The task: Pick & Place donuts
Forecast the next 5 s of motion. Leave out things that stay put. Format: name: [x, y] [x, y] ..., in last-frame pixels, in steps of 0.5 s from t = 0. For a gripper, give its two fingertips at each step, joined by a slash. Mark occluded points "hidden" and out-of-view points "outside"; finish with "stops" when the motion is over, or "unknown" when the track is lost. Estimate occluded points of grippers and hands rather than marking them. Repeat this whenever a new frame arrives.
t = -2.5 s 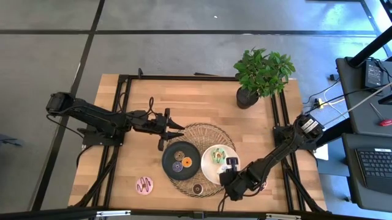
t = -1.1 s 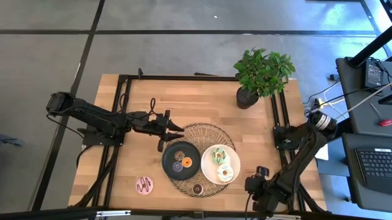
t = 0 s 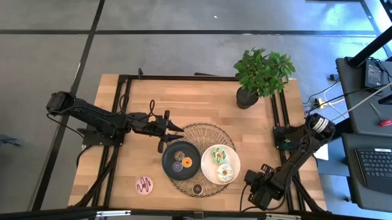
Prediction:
robot's left gripper: [185, 131]/[184, 136] [185, 132]/[184, 136] [185, 132]/[184, 136] [185, 132]/[184, 136] [184, 132]/[184, 137] [184, 132]/[184, 137] [184, 133]/[184, 138] [184, 133]/[184, 138] [184, 133]/[184, 138] [184, 133]/[184, 137] [180, 148]/[179, 152]
robot's right gripper: [254, 188]/[256, 183] [254, 186]/[255, 184] [250, 183]/[250, 183] [236, 171]/[236, 170] [233, 167]/[233, 167] [232, 163]/[232, 163] [233, 163]/[232, 162] [233, 164]/[233, 161] [235, 168]/[234, 163] [237, 167]/[235, 162] [237, 158]/[236, 152]

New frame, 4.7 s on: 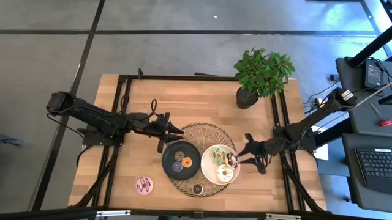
pink donut with dark drizzle: [144, 185] [144, 185] [144, 185] [144, 185] [144, 185] [144, 186] [144, 188] [170, 184] [199, 169] [207, 170] [210, 170]
robot's left gripper: [184, 133]/[184, 137] [170, 148]/[171, 152] [154, 166]/[155, 170] [142, 177]/[144, 181] [143, 177]/[145, 181] [143, 179]/[145, 182] [143, 184]/[143, 184] [167, 179]/[167, 179] [201, 162]/[201, 162] [211, 164]/[211, 164] [209, 164]/[209, 164]

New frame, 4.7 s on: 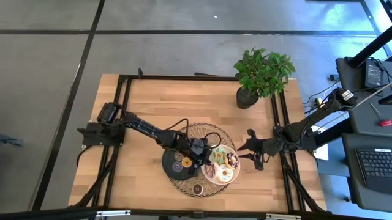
robot's left gripper: [211, 164]/[211, 165] [209, 163]/[209, 164] [209, 163]/[209, 164] [209, 163]/[209, 164] [209, 162]/[209, 165] [210, 157]/[209, 163] [202, 171]/[201, 178] [200, 182]/[199, 189] [201, 184]/[199, 190] [200, 184]/[198, 190] [200, 187]/[199, 193]

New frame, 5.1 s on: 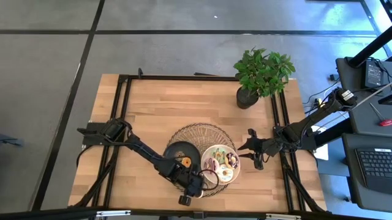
small dark brown donut: [198, 193] [197, 187] [190, 174] [183, 162] stops
robot's left gripper: [200, 188]/[199, 192] [198, 185]/[198, 185] [183, 160]/[183, 160] [182, 158]/[182, 159] [182, 158]/[182, 158] [182, 158]/[182, 158] [182, 158]/[182, 159] [182, 158]/[182, 159] [181, 156]/[182, 160] [180, 151]/[181, 156] [179, 139]/[181, 144]

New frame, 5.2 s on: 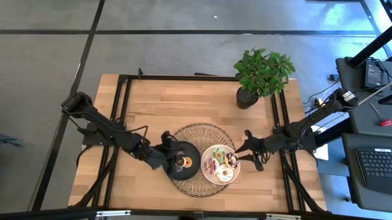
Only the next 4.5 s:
robot's left gripper: [185, 148]/[186, 152] [171, 130]/[171, 135] [160, 126]/[159, 130] [157, 125]/[156, 130] stops
robot's right gripper: [237, 159]/[235, 154] [238, 142]/[237, 136] [245, 133]/[244, 128] [246, 131]/[245, 126] [246, 127]/[245, 122] stops

